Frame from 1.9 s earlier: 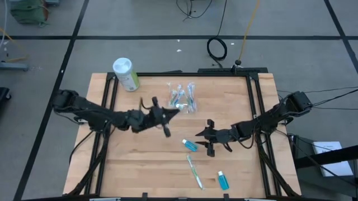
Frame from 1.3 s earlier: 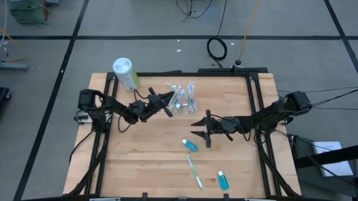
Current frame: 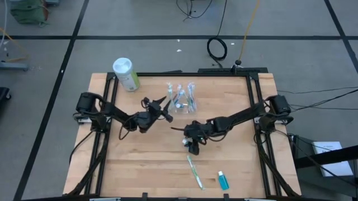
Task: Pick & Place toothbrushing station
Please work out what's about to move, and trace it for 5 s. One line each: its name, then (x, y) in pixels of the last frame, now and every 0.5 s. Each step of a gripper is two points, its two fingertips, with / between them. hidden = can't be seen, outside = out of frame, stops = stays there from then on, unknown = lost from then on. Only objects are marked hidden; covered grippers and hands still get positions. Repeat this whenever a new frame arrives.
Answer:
robot's right gripper: (184, 145)/(185, 138) (185, 142)/(187, 135) (185, 141)/(188, 134) (191, 134)/(197, 130) (191, 137)/(197, 135) (192, 139)/(196, 137) (193, 138)/(194, 137) (195, 144)/(194, 139) (199, 147)/(197, 140) (201, 147)/(199, 140) (196, 142)/(195, 139)

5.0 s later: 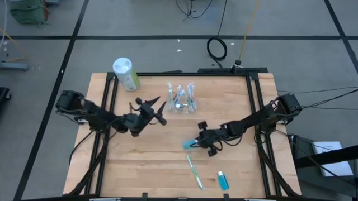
small blue mouthwash bottle: (191, 144) (180, 113) (182, 108) (185, 102) (185, 103) stops
robot's left gripper: (161, 97)/(166, 101) (156, 98)/(162, 102) (156, 98)/(161, 102) (155, 96)/(161, 100) (155, 96)/(161, 100) (155, 96)/(161, 100) (159, 99)/(164, 104) (169, 113)/(172, 119) (171, 117)/(173, 123) stops
robot's right gripper: (196, 142)/(195, 139) (188, 110)/(186, 108) (192, 97)/(190, 96) (191, 100)/(188, 100) (188, 97)/(185, 96) (187, 104)/(187, 100) (183, 109)/(184, 104) (188, 128)/(189, 123) (194, 156)/(194, 151) (189, 166)/(190, 158) (189, 164)/(189, 159)

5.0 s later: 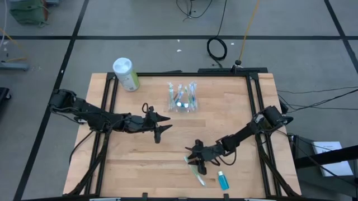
green and white toothbrush: (195, 171) (191, 155) (189, 99) (194, 93) (192, 95) (191, 96) stops
small blue mouthwash bottle: (223, 181) (223, 181) (223, 181) (223, 181) (223, 181) (223, 181) (223, 181) (223, 181) (223, 181) (220, 180) (214, 177)
robot's right gripper: (189, 164)/(189, 159) (183, 149)/(183, 149) (190, 96)/(190, 96) (196, 88)/(196, 88) (194, 101)/(194, 101) (194, 105)/(197, 101) (198, 133)/(200, 125) (221, 176)/(225, 171) (224, 181)/(230, 179) (220, 181)/(226, 179) (218, 185)/(222, 183)

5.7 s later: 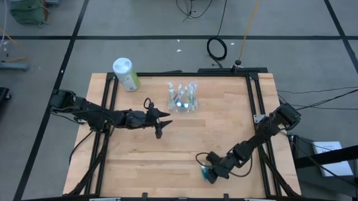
small blue mouthwash bottle: (205, 173) (193, 144) (188, 134) (187, 133) (190, 133) (190, 133) (190, 132) (189, 130) (188, 129) (185, 120) (182, 106)
robot's left gripper: (170, 114)/(172, 121) (173, 119)/(174, 126) (177, 120)/(177, 126) (178, 119)/(178, 126) (177, 119)/(178, 126) (186, 124)/(186, 131) (191, 127)/(192, 133) (191, 126)/(192, 133) (190, 123)/(192, 130) (191, 124)/(191, 127) (184, 101)/(186, 104)
robot's right gripper: (206, 175)/(207, 173) (192, 139)/(193, 136) (187, 136)/(188, 133) (186, 135)/(187, 132) (189, 135)/(190, 132) (189, 135)/(189, 132) (189, 135)/(190, 132) (188, 132)/(188, 129) (188, 132)/(188, 129) (187, 132)/(188, 127) (188, 127)/(192, 119)

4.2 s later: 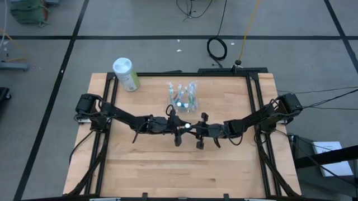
small blue mouthwash bottle: (187, 128) (183, 115) (181, 100) (180, 98) (180, 99) (179, 102) (177, 106) stops
robot's left gripper: (191, 124)/(192, 128) (189, 117)/(190, 120) (182, 93)/(184, 95) (182, 95)/(184, 97) (181, 95)/(183, 97) (182, 98)/(185, 101) (181, 95)/(185, 101) (172, 84)/(174, 88) (173, 99)/(173, 99) (156, 98)/(156, 99) (145, 105)/(145, 106)
robot's right gripper: (187, 131)/(187, 128) (188, 129)/(190, 123) (188, 126)/(192, 118) (188, 126)/(191, 119) (188, 127)/(191, 119) (188, 127)/(192, 120) (189, 130)/(192, 123) (189, 129)/(192, 122) (189, 130)/(192, 123) (199, 129)/(199, 124) (217, 122)/(217, 122)

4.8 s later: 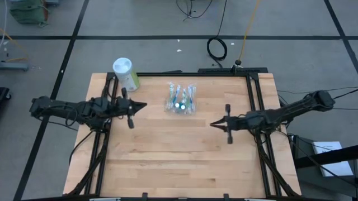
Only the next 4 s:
robot's left gripper: (148, 103)/(148, 104) (143, 108)/(143, 108) (136, 109)/(136, 110) (139, 113)/(139, 114) (140, 119)/(140, 121) stops
robot's right gripper: (210, 125)/(210, 124) (222, 123)/(222, 123) (224, 120)/(224, 120) stops

